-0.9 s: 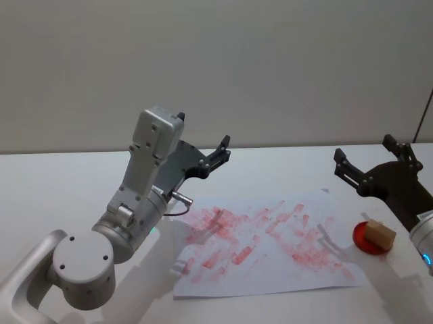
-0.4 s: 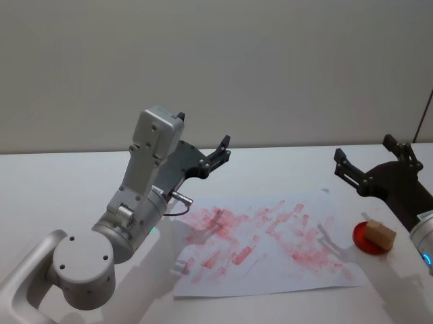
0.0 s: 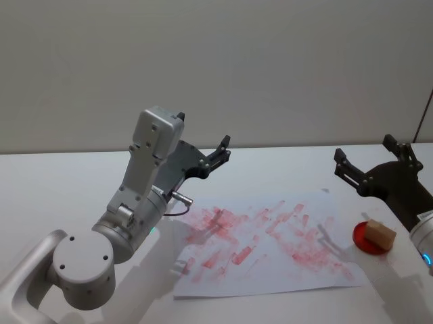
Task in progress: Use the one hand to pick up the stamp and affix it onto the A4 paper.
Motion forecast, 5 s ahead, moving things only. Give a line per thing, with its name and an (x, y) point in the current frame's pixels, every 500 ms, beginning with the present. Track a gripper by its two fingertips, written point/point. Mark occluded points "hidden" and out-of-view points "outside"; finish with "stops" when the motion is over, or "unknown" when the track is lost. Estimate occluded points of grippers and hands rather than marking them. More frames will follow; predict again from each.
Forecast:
wooden stamp: (380, 235) (380, 235) (380, 235) (380, 235) (380, 235) (380, 235) (380, 235) (378, 233) (373, 216) (345, 190) (316, 193)
robot's right gripper: (338, 155)/(383, 141) (340, 157)/(386, 144) (366, 181)/(413, 171) (371, 209)/(418, 201) (366, 228)/(410, 221) (359, 234)/(402, 226) (363, 233)/(390, 228) (372, 232)/(382, 230) (370, 221)/(380, 219) (340, 189)/(349, 186) (309, 195)/(318, 192)

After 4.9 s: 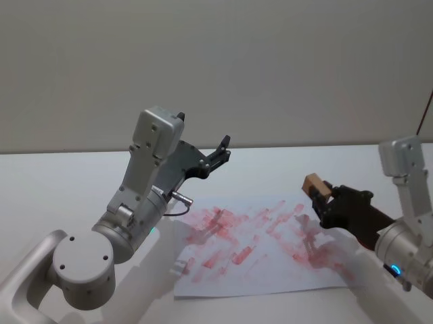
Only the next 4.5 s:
wooden stamp: (317, 188) (312, 213) (308, 230) (315, 211) (342, 190) (376, 196) (388, 211) (384, 218) (380, 222) (377, 225)
robot's right gripper: (312, 192)/(321, 188) (305, 220)/(313, 216) (304, 236)/(312, 232) (306, 214)/(314, 210) (338, 187)/(347, 183) (372, 199)/(382, 196) (384, 213)/(394, 211) (379, 221)/(389, 218) (370, 221)/(383, 218) (358, 223)/(390, 214)

